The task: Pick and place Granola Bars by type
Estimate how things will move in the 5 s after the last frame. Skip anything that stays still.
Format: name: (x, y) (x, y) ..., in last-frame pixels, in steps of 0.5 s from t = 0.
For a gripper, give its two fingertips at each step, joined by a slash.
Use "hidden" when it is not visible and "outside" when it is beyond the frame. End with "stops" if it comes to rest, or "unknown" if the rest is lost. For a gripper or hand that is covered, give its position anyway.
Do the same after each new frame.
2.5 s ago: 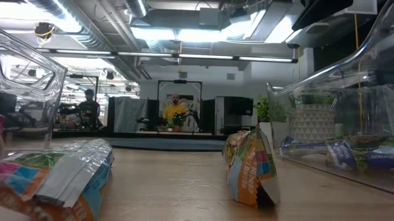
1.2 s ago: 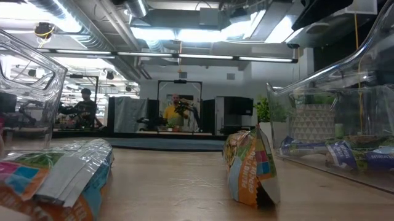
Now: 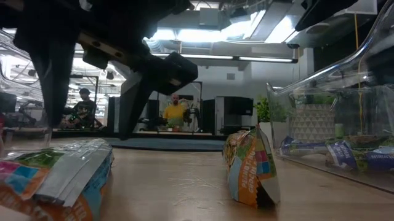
orange and blue granola bar: (57, 177) (56, 179) (56, 176) (114, 122) (185, 56) hidden hidden hidden hidden hidden hidden
robot's left gripper: (122, 141)/(59, 130) (124, 154)/(74, 148) (108, 156)/(71, 150) (97, 142)/(97, 142) (182, 62)/(182, 62) (210, 4)/(210, 4) outside outside outside outside outside
robot's right gripper: (303, 25)/(297, 29) (303, 25)/(297, 28) (303, 25)/(297, 28) (303, 25)/(297, 28) (304, 25)/(297, 29) (282, 10)/(278, 13) outside outside outside outside outside

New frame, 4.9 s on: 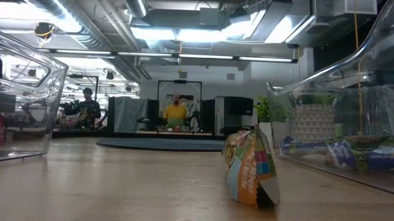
robot's left gripper: outside outside outside outside outside (189, 12)/(194, 8) (197, 9)/(200, 4) (199, 6)/outside (202, 13)/(202, 2) (211, 44)/(204, 28) (214, 37)/(214, 8)

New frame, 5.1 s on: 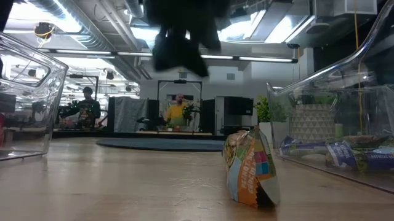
orange and blue granola bar: (250, 166) (246, 167) (234, 162) (223, 153) (229, 60) hidden hidden hidden hidden hidden hidden
robot's left gripper: (206, 66)/(213, 41) (223, 140)/(257, 104) (227, 165)/(261, 146) (229, 162)/(231, 161) (248, 70)/(249, 69) outside outside outside outside outside outside

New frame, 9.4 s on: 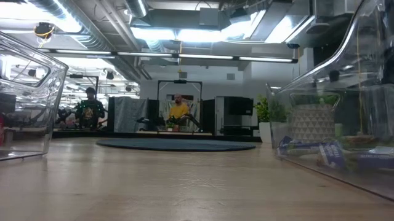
robot's left gripper: outside outside outside outside outside (125, 10)/(125, 10) (112, 29)/(112, 29) (102, 51)/(102, 51) (103, 54)/(103, 54) stops
robot's right gripper: outside outside outside outside (318, 5)/(318, 5) (318, 5)/(318, 5) (319, 8)/(319, 8) (320, 13)/(319, 13) (318, 14)/(318, 14) (320, 27)/(320, 27) (314, 52)/(314, 52)

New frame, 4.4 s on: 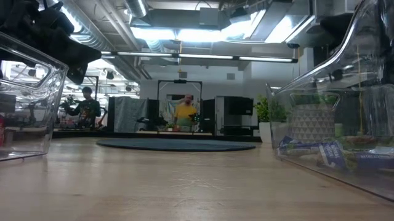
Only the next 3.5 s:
robot's right gripper: (322, 17)/(322, 17) (314, 52)/(314, 52) stops

